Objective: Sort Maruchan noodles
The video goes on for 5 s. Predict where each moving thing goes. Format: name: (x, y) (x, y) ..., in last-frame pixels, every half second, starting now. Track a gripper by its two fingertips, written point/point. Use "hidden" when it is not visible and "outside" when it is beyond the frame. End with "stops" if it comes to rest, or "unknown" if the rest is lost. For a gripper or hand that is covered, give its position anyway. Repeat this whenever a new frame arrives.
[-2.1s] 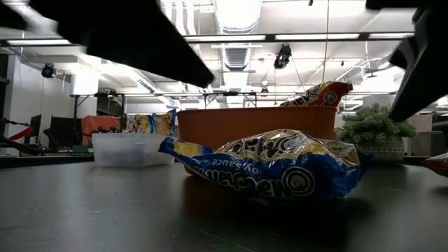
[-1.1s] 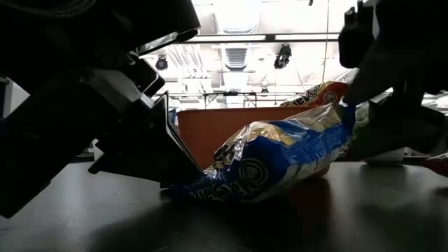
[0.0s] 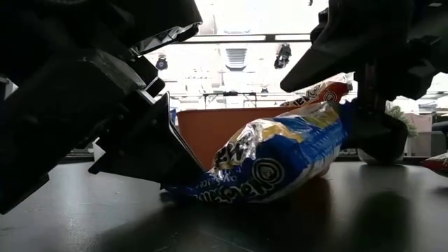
blue and yellow ramen packet: (273, 156) (273, 155) (269, 142) (261, 122) (251, 88) (228, 17) (205, 27) (213, 102) stops
left gripper: (197, 183)/(205, 174) (199, 183)/(207, 174) outside outside outside outside outside outside outside outside (188, 43)/(190, 36)
right gripper: (282, 88)/(333, 146) (286, 106)/(330, 140) (286, 99)/(324, 121) (283, 75)/(315, 95) (279, 45)/(306, 62) (265, 0)/(286, 11) (214, 0)/(240, 0) (197, 10)/(232, 6) (206, 34)/(230, 24) (230, 33)/(246, 28) (271, 5)/(283, 4)

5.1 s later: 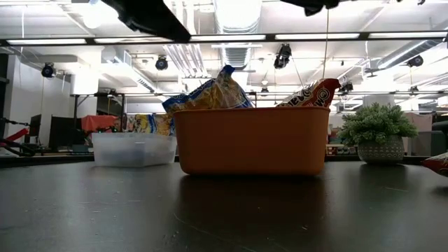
blue and yellow ramen packet: (213, 102) (213, 102) (214, 102) (214, 96) (182, 70) (146, 79) (136, 97) (136, 105) (136, 110) (138, 114) (138, 119)
left gripper: (188, 43)/(190, 36) (217, 80)/(199, 73) (216, 92)/(210, 86) (214, 92)/(218, 87) (180, 56)/(184, 51) (148, 63)/(152, 60) (139, 80)/(143, 78) (139, 87)/(144, 86) (140, 91)/(144, 89) (141, 94)/(146, 94) (140, 97)/(146, 97)
right gripper: (280, 0)/(290, 0) (283, 0)/(294, 0) (283, 0)/(294, 0) (283, 0)/(294, 0) (283, 0)/(294, 0) (283, 0)/(294, 0) (287, 4)/(292, 0) (281, 16)/(282, 11) (278, 20)/(279, 16) (278, 23)/(280, 19) (279, 25)/(280, 20)

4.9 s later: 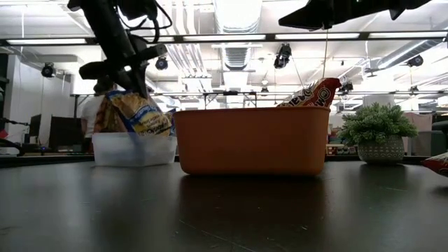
blue and yellow ramen packet: (139, 117) (134, 128) (128, 140) (127, 142) stops
left gripper: (141, 98)/(148, 98) (134, 94)/(141, 95) (126, 91)/(135, 92) (138, 89)/(146, 88) (137, 119)/(141, 117) (139, 129)/(143, 128) (135, 120)/(141, 118) (75, 89)/(84, 82) (0, 59)/(10, 46) outside outside

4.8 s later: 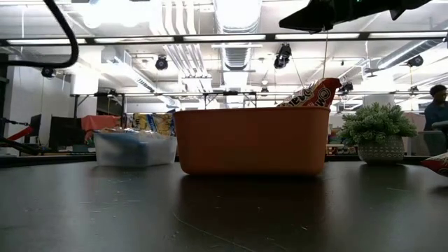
blue and yellow ramen packet: hidden hidden hidden hidden (22, 165) (22, 165) (23, 165) (25, 166) (26, 164) (38, 149) (70, 112)
left gripper: outside outside outside outside (25, 61)/(35, 60) (44, 92)/(51, 89) (27, 110)/(31, 107) (10, 129)/(12, 126) (0, 137)/(1, 134) (21, 118)/(25, 114) (73, 76)/(83, 72)

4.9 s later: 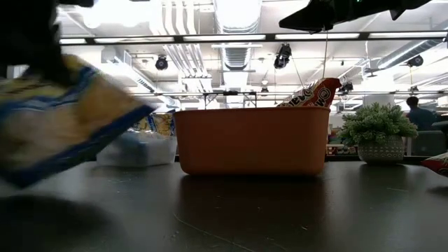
blue and yellow ramen packet: (62, 122) (102, 71) (134, 119) stops
left gripper: (63, 87)/(73, 83) (115, 33)/(122, 30) (133, 60)/(139, 62) (136, 83)/(140, 81) (140, 111)/(144, 110) (137, 97)/(142, 95) (130, 84)/(139, 81) (118, 78)/(137, 74) (114, 82)/(132, 78) (113, 91)/(130, 87) (114, 101)/(127, 97)

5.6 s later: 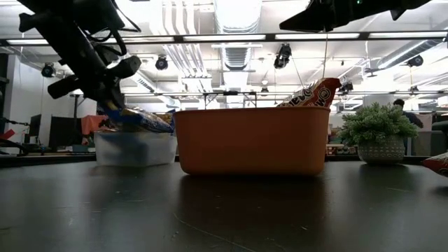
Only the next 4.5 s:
left gripper: (115, 113)/(124, 110) (119, 101)/(126, 99) (136, 99)/(143, 98) (137, 111)/(145, 110) (128, 122)/(137, 120) (131, 122)/(140, 121) (140, 107)/(147, 106) (151, 75)/(156, 74) (156, 64)/(161, 61) (162, 52)/(166, 48)

